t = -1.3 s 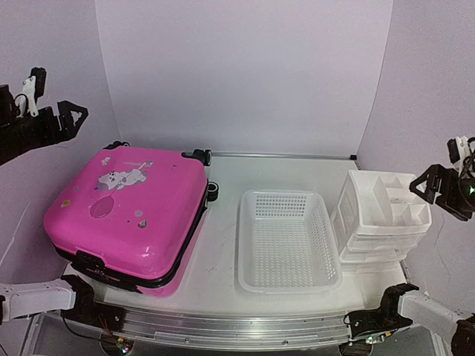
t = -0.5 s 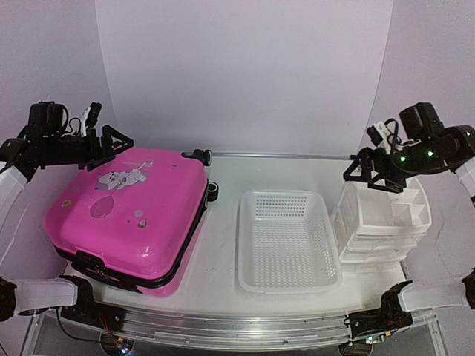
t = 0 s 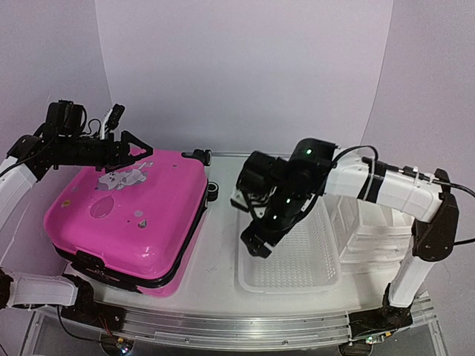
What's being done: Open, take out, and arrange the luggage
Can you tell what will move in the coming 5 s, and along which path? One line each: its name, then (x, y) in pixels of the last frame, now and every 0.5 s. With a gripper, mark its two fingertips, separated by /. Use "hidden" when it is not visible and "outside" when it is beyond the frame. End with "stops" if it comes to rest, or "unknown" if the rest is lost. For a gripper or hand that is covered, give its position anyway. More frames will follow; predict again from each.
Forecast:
white perforated basket: (286, 241) (288, 221) (290, 201) (291, 184) (292, 178) (292, 174) (292, 174) (291, 173) (286, 170) stops
white drawer organizer: (379, 220) (379, 220) (379, 220) (379, 220) (379, 220) (379, 220) (376, 216) (366, 198) (362, 183) stops
robot's left gripper: (135, 158)/(151, 151) (134, 163)/(152, 158) (131, 162)/(149, 158) (124, 161)/(141, 158) (125, 166)/(143, 162) (132, 171)/(152, 167) (131, 170)/(150, 165) (126, 167)/(145, 162) (124, 169)/(143, 165) (85, 156)/(112, 146) (67, 177)/(92, 165)
robot's right gripper: (252, 253)/(276, 227) (277, 300)/(287, 265) (276, 266)/(288, 238) (275, 199)/(292, 176) (281, 189)/(308, 166) (341, 206)/(371, 189) (342, 198)/(353, 193) (333, 169)/(342, 166) (326, 160)/(342, 157) (283, 176)/(312, 163) (205, 175)/(229, 190)

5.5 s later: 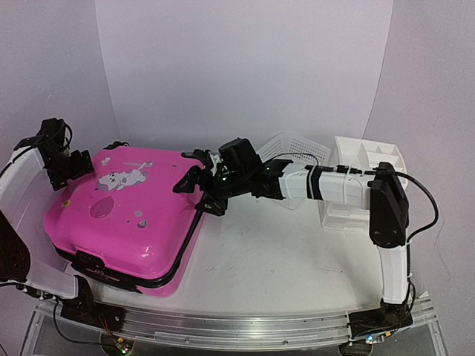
pink hard-shell suitcase: (129, 216) (152, 208) (179, 205) (183, 203) (190, 201) (194, 198) stops
robot's left gripper: (69, 184)/(93, 172) (87, 182)/(112, 172) (103, 194)/(127, 181) (110, 202)/(131, 188) (120, 201)/(137, 186) (125, 205)/(141, 191) stops
robot's right gripper: (175, 190)/(197, 207) (203, 172)/(219, 187) (238, 171)/(263, 178) (234, 218)/(261, 215) (229, 259)/(254, 244) (233, 241)/(250, 230) (218, 245)/(228, 237) (221, 241)/(229, 236) (219, 242)/(229, 236) (222, 237)/(223, 237) (221, 241)/(225, 238)

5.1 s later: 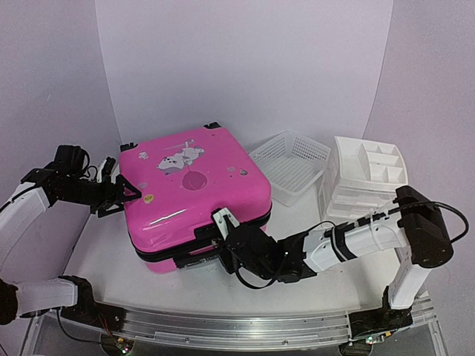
robot's left gripper: (124, 206)/(140, 195) (123, 206)/(139, 195) (107, 186)/(126, 166) (116, 172)/(135, 152) (147, 190)/(161, 187) (192, 195)/(209, 195) (174, 190)/(191, 189) (173, 181)/(197, 182) (233, 149)/(255, 157) (264, 170)/(277, 181) (251, 165)/(262, 173)
robot's right gripper: (220, 242)/(226, 239) (223, 242)/(225, 241) (228, 242)/(229, 241) (232, 241)/(233, 241) (238, 241)/(239, 240) (244, 240)/(245, 240) (268, 224)/(268, 224) (265, 221)/(265, 220) (225, 244)/(225, 243) (224, 245)/(224, 245) (257, 229)/(257, 229)

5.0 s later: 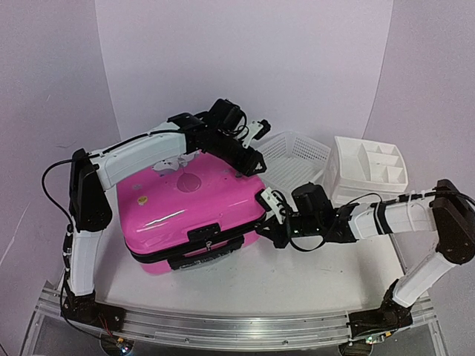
pink hard-shell suitcase: (189, 199) (189, 199) (186, 198) (158, 201) (152, 202) (150, 203) (151, 203) (154, 203) (151, 201) (148, 199) (148, 199)
robot's left gripper: (251, 165)/(262, 173) (250, 166)/(260, 173) (221, 175)/(233, 184) (215, 172)/(232, 182) (222, 170)/(237, 186) (210, 166)/(229, 183) (193, 168)/(215, 182) (197, 170)/(217, 183) (189, 172)/(211, 188) (92, 158)/(120, 158) (76, 202)/(99, 186)
robot's right gripper: (257, 229)/(258, 229) (267, 222)/(267, 222) (266, 216)/(266, 215) (220, 253)/(220, 253) (217, 253)/(217, 252) (226, 242)/(226, 242) (228, 240)/(228, 239) (232, 220)/(232, 220) (227, 209)/(229, 203) (242, 205)/(258, 199) (232, 225)/(252, 224)

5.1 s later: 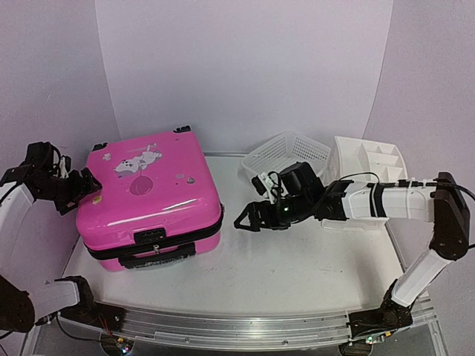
pink hard-shell suitcase: (148, 199) (166, 193) (179, 186) (180, 186) (180, 186) (179, 186) (179, 185) (178, 186) (176, 189) stops
robot's left gripper: (81, 202)/(101, 186) (108, 210)/(121, 196) (139, 215)/(151, 206) (139, 214)/(152, 205) (139, 214)/(152, 205) (138, 213)/(151, 205) (138, 208)/(150, 201) (130, 190)/(144, 183) (125, 182)/(143, 175) (123, 178)/(141, 170) (120, 183)/(139, 176)
robot's right gripper: (235, 225)/(256, 224) (220, 205)/(240, 212) (230, 181)/(252, 182) (240, 218)/(251, 211) (227, 220)/(234, 212) (226, 218)/(233, 211) (230, 210)/(230, 210) (228, 214)/(228, 213) (214, 228)/(215, 228) (222, 238)/(234, 231) (214, 232)/(230, 224)

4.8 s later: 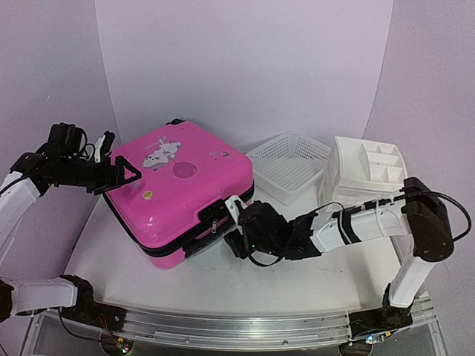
robot's left gripper: (121, 182)/(140, 175) (118, 183)/(136, 177) (117, 186)/(135, 180) (117, 187)/(135, 181) (117, 187)/(135, 181) (116, 186)/(135, 181) (115, 187)/(134, 182) (114, 194)/(133, 189) (120, 218)/(137, 209) (125, 211)/(143, 201) (110, 137)/(131, 126)
robot's right gripper: (226, 238)/(241, 228) (213, 229)/(221, 225) (222, 225)/(233, 221) (216, 235)/(230, 227) (212, 230)/(225, 224) (211, 224)/(218, 221) (218, 222)/(218, 222) (212, 225)/(213, 225) (187, 246)/(188, 246) (198, 238)/(199, 238) (225, 217)/(225, 216)

